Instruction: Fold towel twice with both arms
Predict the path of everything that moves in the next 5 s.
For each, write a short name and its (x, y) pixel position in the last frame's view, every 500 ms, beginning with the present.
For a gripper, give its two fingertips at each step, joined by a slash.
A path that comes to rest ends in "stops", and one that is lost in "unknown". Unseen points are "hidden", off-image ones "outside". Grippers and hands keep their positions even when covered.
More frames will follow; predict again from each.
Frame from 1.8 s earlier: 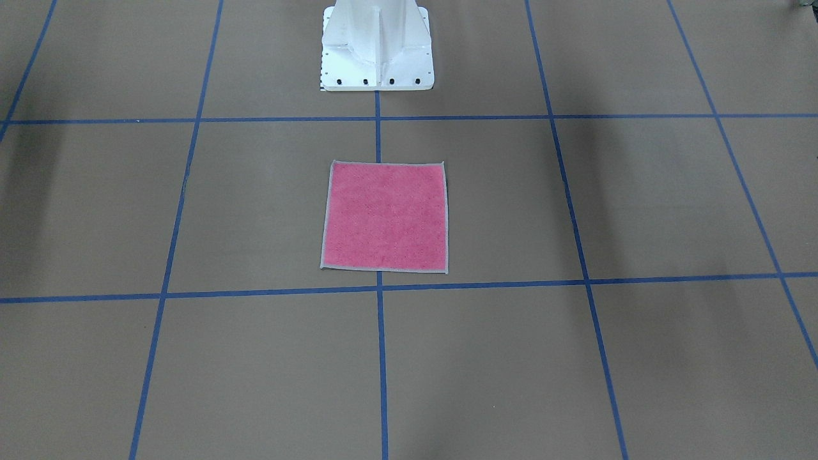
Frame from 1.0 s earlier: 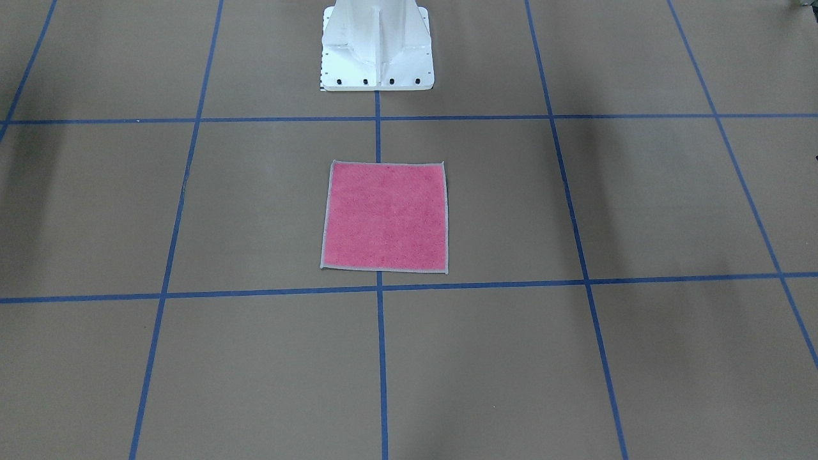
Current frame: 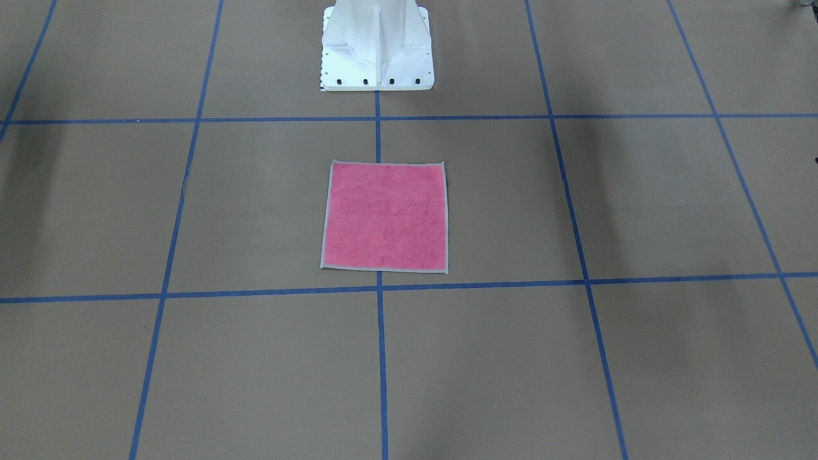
robot's left gripper: outside/(817, 165) outside/(812, 176) outside/(807, 186) outside/(781, 194) (803, 199)/(764, 199) (784, 201)/(745, 202) (770, 199)/(733, 201) stops
robot's right gripper: outside outside outside (101, 202)/(58, 198) (262, 193)/(227, 180) (338, 178)/(311, 161) (352, 180)/(329, 161) (347, 178)/(327, 159) (344, 176)/(327, 159) stops

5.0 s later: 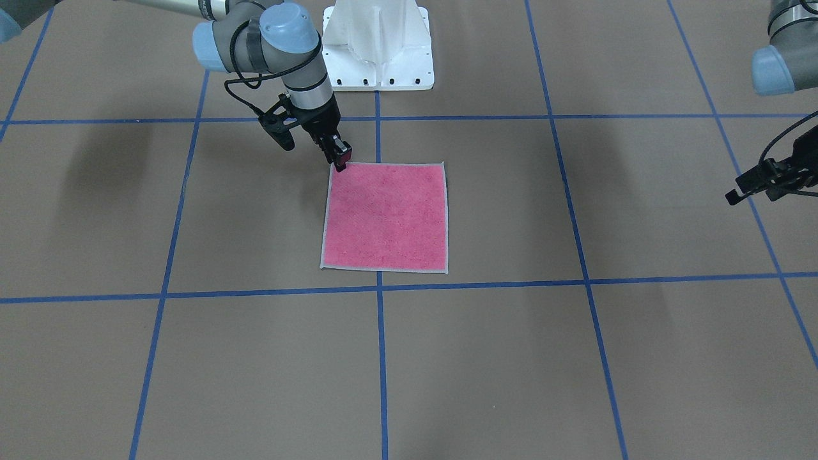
robot's left gripper: (767, 198)/(729, 201) (766, 199)/(729, 202) (766, 199)/(728, 202) (751, 202)/(714, 207) (648, 193)/(611, 201) (521, 151)/(487, 161) (466, 134)/(433, 141) (449, 144)/(422, 150) (440, 151)/(422, 155) (435, 153)/(418, 157) (432, 154)/(420, 157)
robot's right gripper: (343, 170)/(333, 160) (342, 167)/(336, 162) (340, 165)/(338, 162) (337, 163)/(336, 163) (324, 156)/(324, 156) (320, 151)/(320, 151) stops

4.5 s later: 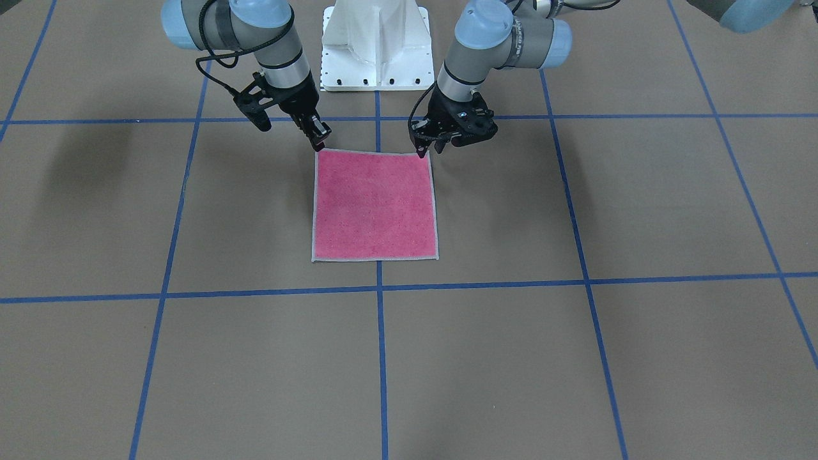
pink and grey towel: (374, 204) (374, 204) (374, 204) (374, 203) (375, 200) (376, 197) (377, 198) (378, 210) (378, 221) stops
robot's left gripper: (435, 153)/(418, 157) (432, 154)/(420, 157) (427, 155)/(425, 156) (425, 154)/(425, 154) (425, 145)/(425, 145) (420, 136)/(420, 136) (425, 165)/(425, 165) (429, 209)/(429, 209) (440, 228)/(440, 228) (443, 233)/(443, 233) (439, 240)/(439, 240)
robot's right gripper: (320, 148)/(320, 148) (320, 149)/(319, 148) (320, 149)/(320, 148) (320, 148)/(320, 148) (322, 144)/(322, 144) (325, 141)/(325, 141) (326, 175)/(326, 175) (331, 219)/(331, 219) (326, 238)/(326, 238) stops

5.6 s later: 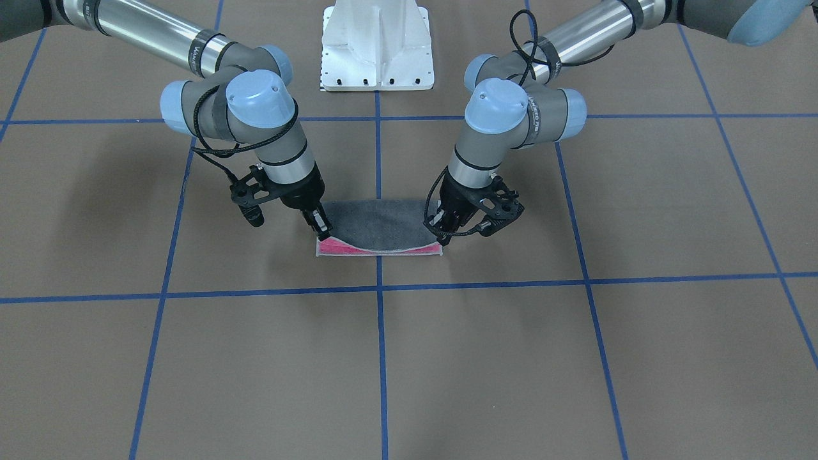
robot's left gripper: (441, 244)/(441, 244) (451, 244)/(437, 253) (458, 241)/(433, 256) stops
robot's right gripper: (325, 238)/(325, 237) (325, 238)/(325, 237) (324, 237)/(324, 237) (324, 237)/(324, 237) (322, 237)/(322, 237) (321, 237)/(321, 237) (321, 236)/(321, 235) (317, 234)/(306, 217) (323, 223)/(307, 195) (333, 214)/(322, 188) (334, 209)/(325, 188)

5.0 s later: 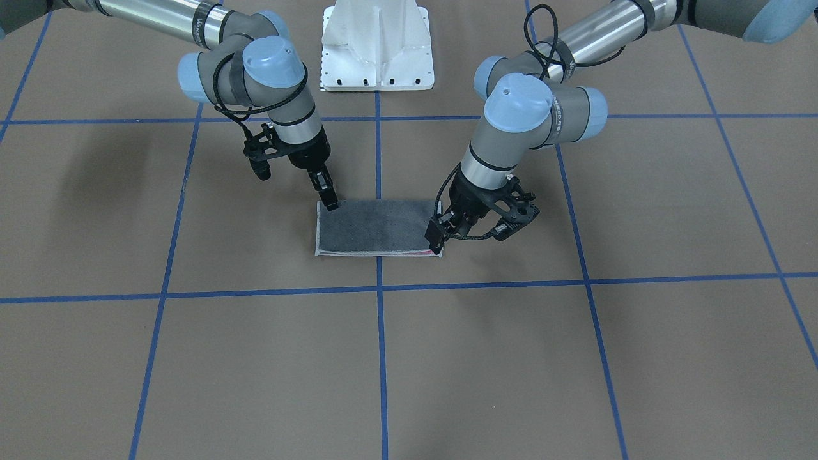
pink and grey towel: (378, 227) (378, 227) (377, 226) (367, 214) (357, 202) (357, 192) (358, 182) (359, 172) stops
robot's left gripper: (460, 237)/(434, 252) (460, 237)/(435, 252) (460, 236)/(434, 251) (458, 233)/(432, 248) (456, 228)/(429, 242) (455, 227)/(428, 241) (452, 224)/(426, 238) (437, 207)/(410, 221) (419, 188)/(402, 196) stops
robot's right gripper: (334, 209)/(325, 189) (330, 207)/(325, 196) (326, 204)/(325, 201) (323, 200)/(323, 200) (313, 168)/(313, 167) (334, 121)/(334, 120) (349, 105)/(346, 100) (340, 137)/(325, 111) (302, 195)/(283, 168) (290, 215)/(270, 186) (288, 217)/(267, 189)

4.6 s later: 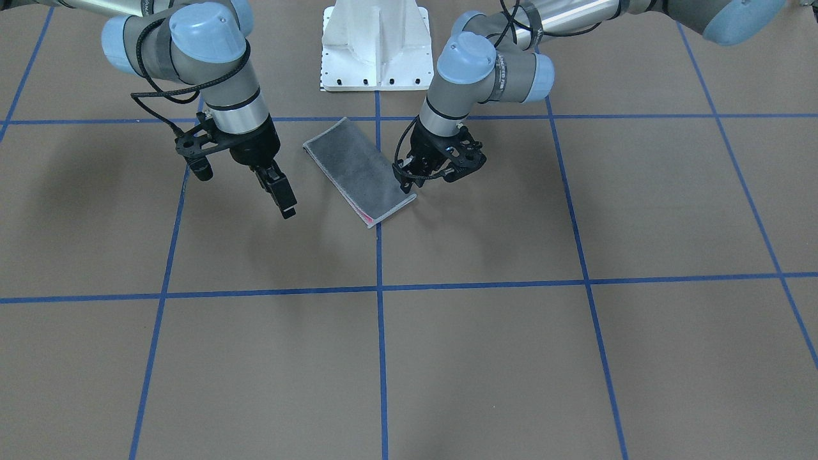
pink and grey towel: (359, 171) (359, 171) (359, 171) (359, 171) (360, 176) (365, 200) (369, 224) (373, 244) stops
robot's left gripper: (415, 186)/(402, 192) (415, 188)/(403, 194) (414, 190)/(401, 196) (412, 191)/(402, 196) (403, 195)/(403, 195) (398, 219)/(397, 219) (386, 270)/(386, 270) (396, 285)/(378, 292) (409, 248)/(379, 260) (420, 196)/(388, 212) (409, 180)/(384, 192)
robot's right gripper: (290, 216)/(269, 187) (287, 217)/(267, 189) (287, 217)/(267, 189) (288, 217)/(267, 189) (288, 216)/(267, 188) (278, 221)/(258, 191) (275, 223)/(255, 192) (276, 223)/(256, 192) (277, 224)/(258, 194) (275, 224)/(253, 195) (272, 225)/(248, 197)

